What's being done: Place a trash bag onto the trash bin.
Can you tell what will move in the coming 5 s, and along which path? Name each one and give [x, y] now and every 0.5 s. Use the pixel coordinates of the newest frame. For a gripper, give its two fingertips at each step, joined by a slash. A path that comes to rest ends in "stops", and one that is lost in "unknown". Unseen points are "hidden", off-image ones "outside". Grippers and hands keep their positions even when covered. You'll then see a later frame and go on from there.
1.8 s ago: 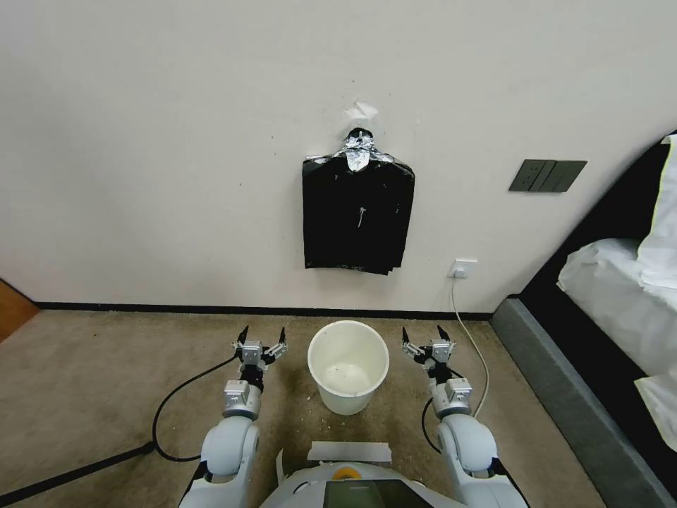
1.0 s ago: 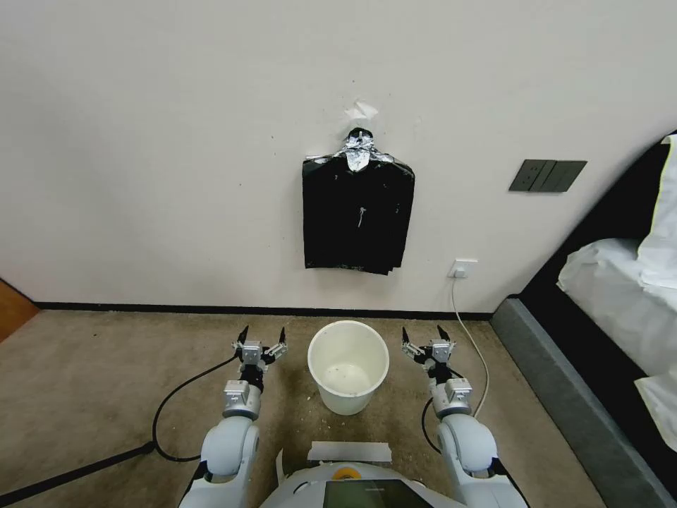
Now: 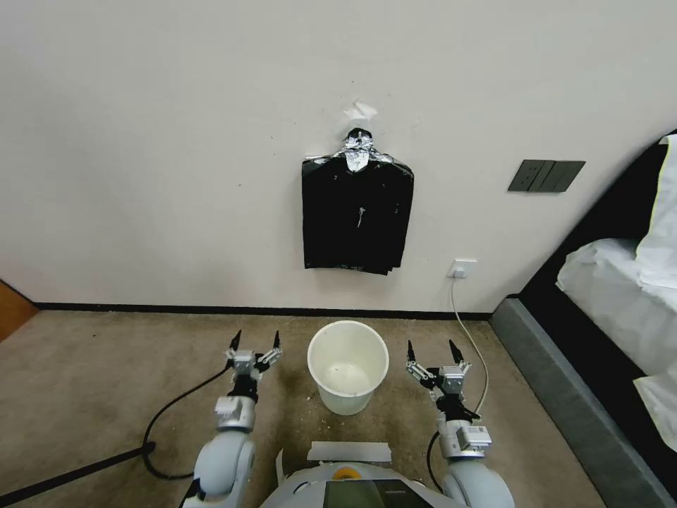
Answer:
robot's left gripper: [240, 333]/[277, 333] [238, 339]/[277, 338] [237, 339]/[277, 340] [231, 341]/[271, 340] [225, 339]/[266, 339] [213, 334]/[256, 332] [205, 334]/[248, 331] [204, 333]/[248, 330] [205, 334]/[248, 330] [210, 335]/[253, 331] [221, 333]/[262, 331]
robot's right gripper: [448, 340]/[408, 341] [442, 339]/[403, 340] [424, 310]/[390, 310] [390, 248]/[369, 236] [370, 198]/[359, 171] [361, 180]/[352, 152] [355, 154]/[346, 123] [353, 147]/[350, 133] [354, 146]/[354, 146] [344, 187]/[344, 187] [340, 225]/[340, 225]

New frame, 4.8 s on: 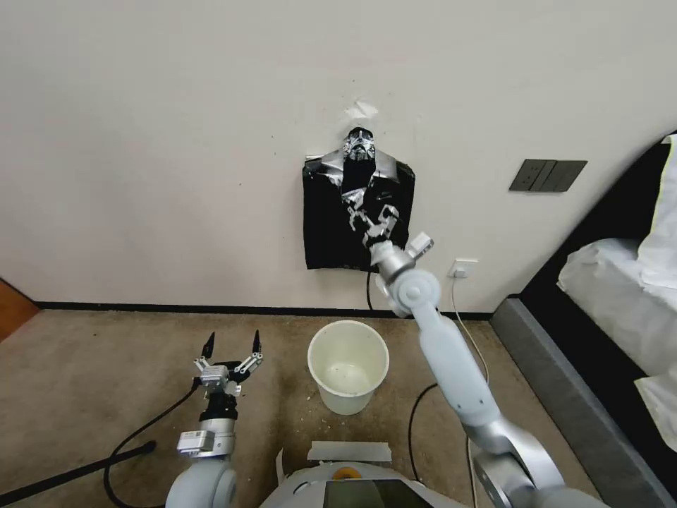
robot's left gripper: [217, 335]/[259, 332] [222, 332]/[264, 329] [227, 330]/[269, 328] [232, 326]/[274, 326] [235, 323]/[278, 324] [240, 304]/[284, 310] [256, 243]/[300, 264] [312, 203]/[346, 233] [331, 204]/[357, 236] [337, 211]/[355, 240] [333, 218]/[339, 227]
robot's right gripper: [344, 207]/[344, 207] [340, 251]/[340, 251] [341, 272]/[341, 272] [341, 294]/[341, 294] [336, 301]/[336, 301] [338, 286]/[338, 286] [340, 276]/[339, 276] [344, 274]/[344, 274] [345, 273]/[345, 273] stops

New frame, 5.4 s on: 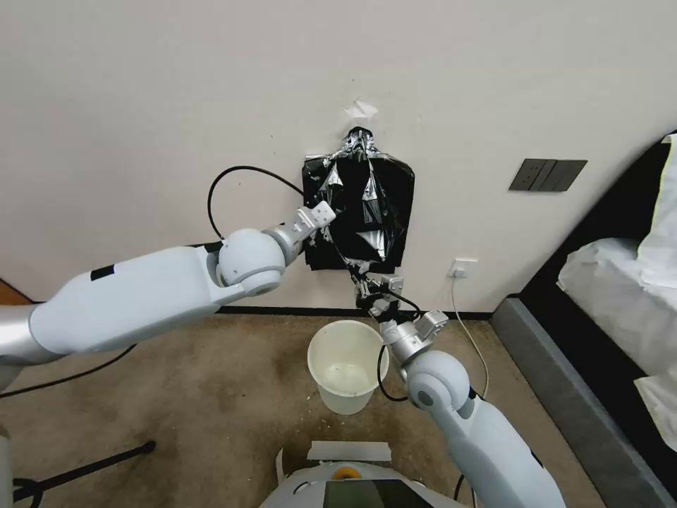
black plastic trash bag: [357, 214] [357, 214] [354, 215] [354, 215] [354, 215] [354, 214] [354, 214] [353, 219] [353, 237] [352, 272] [350, 307]
robot's left gripper: [327, 214]/[327, 214] [318, 206]/[318, 207] [317, 214]/[317, 214] [320, 214]/[320, 214] [326, 212]/[326, 212] [325, 214]/[325, 214] [317, 217]/[318, 217] [305, 230]/[305, 230] [302, 249]/[302, 249] [304, 270]/[304, 270] [314, 283]/[314, 283]
robot's right gripper: [350, 266]/[350, 266] [369, 269]/[360, 271] [401, 245]/[369, 260] [382, 225]/[351, 254] [379, 218]/[356, 247] [378, 220]/[369, 233] [383, 220]/[383, 220] [374, 227]/[374, 227] [373, 251]/[373, 251] [374, 278]/[373, 278] [381, 301]/[381, 301]

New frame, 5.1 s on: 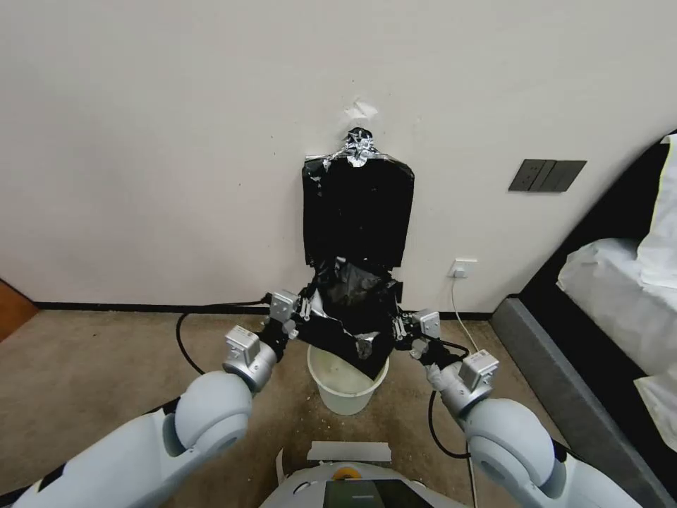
black plastic trash bag: [350, 314] [353, 325] [347, 338] [348, 350] [344, 359] [345, 368] [346, 376] stops
robot's left gripper: [317, 287]/[317, 287] [316, 319]/[316, 319] [305, 334]/[305, 334] [308, 354]/[308, 354] [298, 367]/[298, 367] [300, 379]/[300, 379] [299, 381]/[299, 381] [297, 374]/[297, 374] [286, 368]/[294, 370] [273, 371]/[299, 377] [263, 369]/[298, 379]
robot's right gripper: [386, 302]/[386, 302] [386, 324]/[386, 324] [383, 348]/[383, 348] [384, 366]/[384, 366] [386, 379]/[385, 379] [389, 390]/[389, 390] [382, 391]/[382, 391] [381, 385]/[381, 385] [390, 391]/[380, 389] [403, 401]/[375, 399] [409, 398]/[373, 403]

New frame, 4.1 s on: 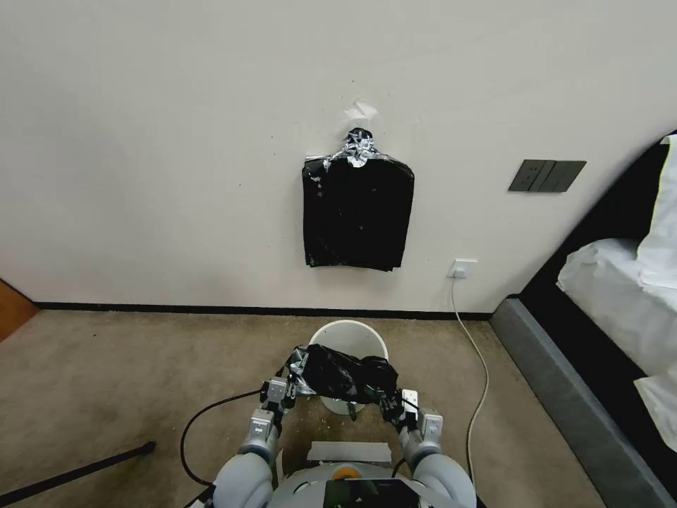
black plastic trash bag: [345, 376] [346, 378] [346, 380] [346, 380] [346, 380] [346, 380] [346, 380] [344, 374] [342, 365] [332, 356] [326, 357]
white trash bin: [348, 366] [348, 366] [348, 366] [348, 366] [348, 366] [348, 366] [348, 366] [349, 360] [350, 349] [349, 346] [346, 352]
robot's left gripper: [283, 370]/[295, 372] [270, 372]/[301, 379] [260, 363]/[297, 372] [240, 353]/[282, 355] [250, 360]/[291, 365] [234, 360]/[277, 365] [234, 362]/[278, 366] [233, 362]/[278, 365] [224, 347]/[268, 348] [226, 342]/[269, 342] [225, 340]/[269, 341]
robot's right gripper: [393, 393]/[380, 391] [406, 403]/[373, 402] [406, 393]/[370, 401] [393, 334]/[362, 350] [376, 314]/[357, 334] [363, 317]/[350, 337] [357, 326]/[352, 335] [353, 330]/[352, 331] [369, 313]/[368, 314] [379, 320]/[377, 320] [382, 337]/[380, 337]

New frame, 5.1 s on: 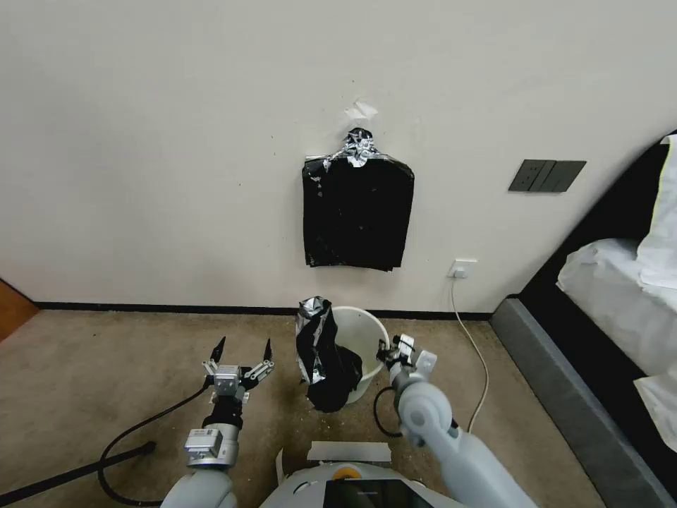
black plastic trash bag: [326, 359] [323, 367] [322, 374] [322, 374] [322, 374] [322, 373] [323, 371] [326, 364] stops
white trash bin: [346, 355] [342, 362] [338, 367] stops
robot's left gripper: [226, 340]/[269, 341] [226, 342]/[269, 343] [230, 345]/[273, 345] [230, 349]/[272, 348] [230, 349]/[272, 349] [238, 349]/[278, 349] [258, 345]/[296, 348] [282, 349]/[316, 351] [291, 351]/[323, 352] [293, 352]/[324, 352] [300, 355]/[316, 355]
robot's right gripper: [381, 342]/[380, 341] [374, 352]/[372, 351] [391, 347]/[374, 345] [354, 330]/[324, 337] [335, 331]/[308, 337] [323, 339]/[314, 340] [328, 339]/[328, 339] [349, 339]/[348, 339] [346, 341]/[346, 341] stops

